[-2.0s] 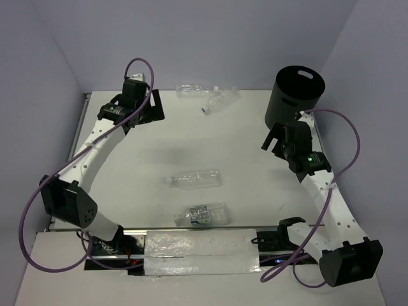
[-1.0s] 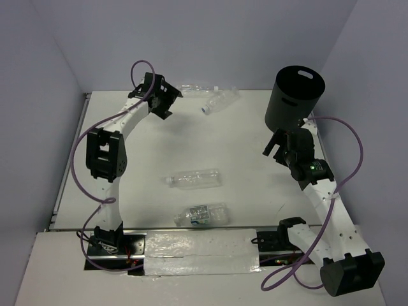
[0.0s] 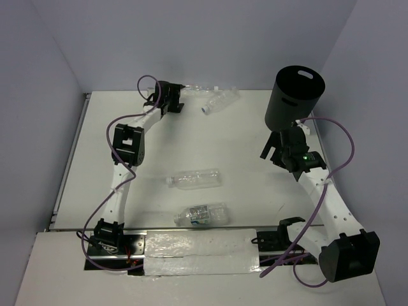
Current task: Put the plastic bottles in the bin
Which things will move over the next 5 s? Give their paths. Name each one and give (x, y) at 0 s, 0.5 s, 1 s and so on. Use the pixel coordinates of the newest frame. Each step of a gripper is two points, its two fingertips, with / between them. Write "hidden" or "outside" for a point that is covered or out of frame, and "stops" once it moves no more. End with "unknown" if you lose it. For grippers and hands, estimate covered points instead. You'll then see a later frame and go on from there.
clear bottle with white cap: (196, 91) (196, 91) (196, 92) (190, 95) (172, 62) (177, 78) (206, 118) (215, 128) (225, 130) (253, 112) (286, 83)
robot's left gripper: (182, 104)/(183, 87) (182, 99)/(181, 83) (183, 98)/(181, 86) (174, 98)/(176, 86) (150, 55)/(155, 44) (153, 59)/(163, 52) (195, 99)/(204, 96) (206, 109)/(214, 107) (206, 113)/(219, 109) (177, 101)/(193, 98) (161, 112)/(179, 108)
robot's right gripper: (265, 154)/(286, 163) (264, 155)/(285, 165) (263, 156)/(284, 165) (263, 156)/(284, 166) (263, 154)/(283, 163) (262, 150)/(284, 159) (233, 129)/(254, 128) (206, 128)/(225, 123) (213, 125)/(224, 123) (248, 112)/(261, 113) (307, 51)/(322, 58)

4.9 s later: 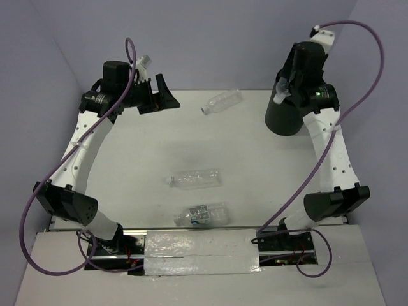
clear bottle with white cap: (286, 83) hidden hidden hidden (301, 99) (301, 99) hidden hidden hidden hidden (302, 101)
clear unlabelled bottle: (194, 179) (194, 179) (194, 179) (194, 179) (194, 179) (195, 172) (238, 107) (305, 57) hidden (287, 99) (287, 99)
robot's left gripper: (162, 108)/(179, 104) (161, 113)/(179, 108) (161, 119)/(179, 114) (136, 151)/(157, 144) (107, 152)/(126, 139) (104, 153)/(123, 140) (101, 152)/(120, 138) (101, 151)/(120, 136) (101, 149)/(120, 134) (101, 148)/(120, 134) (99, 146)/(119, 132)
robot's right gripper: (290, 66)/(305, 71) (310, 48)/(323, 54) (300, 52)/(323, 61) (204, 133)/(224, 120) (187, 183)/(197, 164) (189, 186)/(196, 171) (204, 113)/(217, 107) (307, 46)/(321, 55) (301, 65)/(314, 72) (295, 52)/(317, 62) (195, 163)/(211, 147)

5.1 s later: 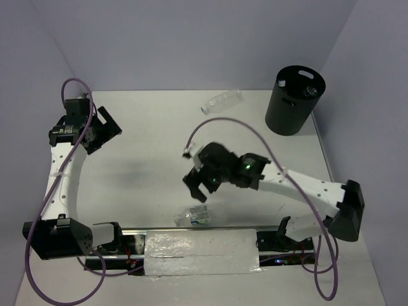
clear bottle with blue-green label: (202, 215) (202, 215) (202, 213) (213, 165) (278, 84) (299, 68) (294, 85) (293, 89) stops
robot's left gripper: (100, 146)/(119, 132) (100, 145)/(119, 131) (100, 147)/(119, 133) (99, 147)/(119, 133) (99, 146)/(118, 132) (97, 144)/(116, 130) (99, 144)/(118, 129) (130, 116)/(149, 107) (183, 95)/(199, 95) (201, 100)/(213, 102) (204, 104)/(216, 105)
robot's right gripper: (192, 194)/(206, 176) (199, 226)/(206, 204) (196, 217)/(201, 202) (205, 171)/(215, 162) (272, 76)/(287, 81) (307, 54)/(320, 62) (296, 74)/(315, 85) (310, 49)/(333, 62) (263, 96)/(286, 102) (274, 109)/(299, 115) (268, 110)/(292, 116)

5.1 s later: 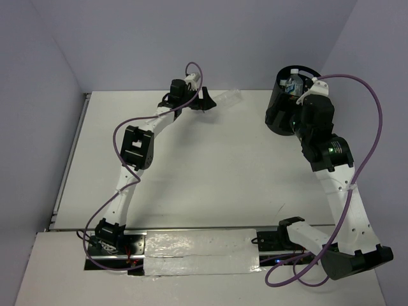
clear bottle with blue-topped cap: (222, 102) (223, 101) (221, 102) (224, 112) (226, 112) (227, 111) (229, 114) (229, 113) (224, 113) (223, 115) (225, 110)
robot's left gripper: (204, 103)/(216, 105) (208, 108)/(218, 110) (209, 112)/(214, 113) (208, 116)/(212, 117) (202, 123)/(216, 128) (198, 122)/(212, 129) (200, 115)/(213, 124) (208, 118)/(219, 127) (217, 123)/(225, 130) (215, 128)/(221, 132) (216, 126)/(222, 129)
robot's right gripper: (268, 110)/(292, 116) (267, 110)/(292, 116) (267, 110)/(291, 116) (268, 110)/(292, 116) (267, 110)/(291, 116) (266, 110)/(290, 116) (266, 110)/(290, 116) (266, 110)/(290, 116) (265, 110)/(289, 116) (265, 111)/(288, 117) (253, 115)/(274, 122)

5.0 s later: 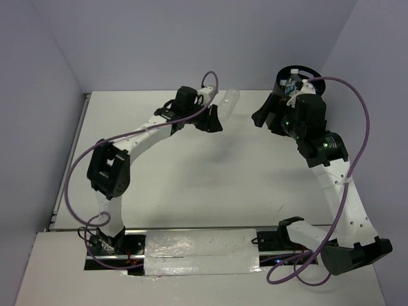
clear bottle with blue-topped cap: (226, 110) (218, 119) (213, 118) (210, 119) (208, 123) (211, 120) (234, 108) (284, 90) (314, 81) (312, 88) hidden
clear bottle with blue-green label: (293, 90) (293, 90) (293, 90) (293, 90) (293, 90) (293, 90) (293, 90) (293, 90) (293, 90) (293, 92) (291, 100)
robot's left gripper: (216, 126)/(222, 129) (207, 141)/(213, 143) (202, 140)/(208, 143) (200, 143)/(206, 146) (198, 146)/(205, 149) (190, 144)/(205, 151) (162, 115)/(183, 119) (143, 147)/(164, 143) (145, 141)/(167, 137) stops
robot's right gripper: (253, 115)/(274, 122) (230, 116)/(244, 127) (223, 113)/(233, 126) (214, 110)/(225, 123) (207, 110)/(215, 120) (209, 112)/(215, 118) (241, 77)/(251, 81) (337, 46)/(349, 54) (333, 55)/(344, 62) (330, 65)/(341, 70) (312, 77)/(331, 84)

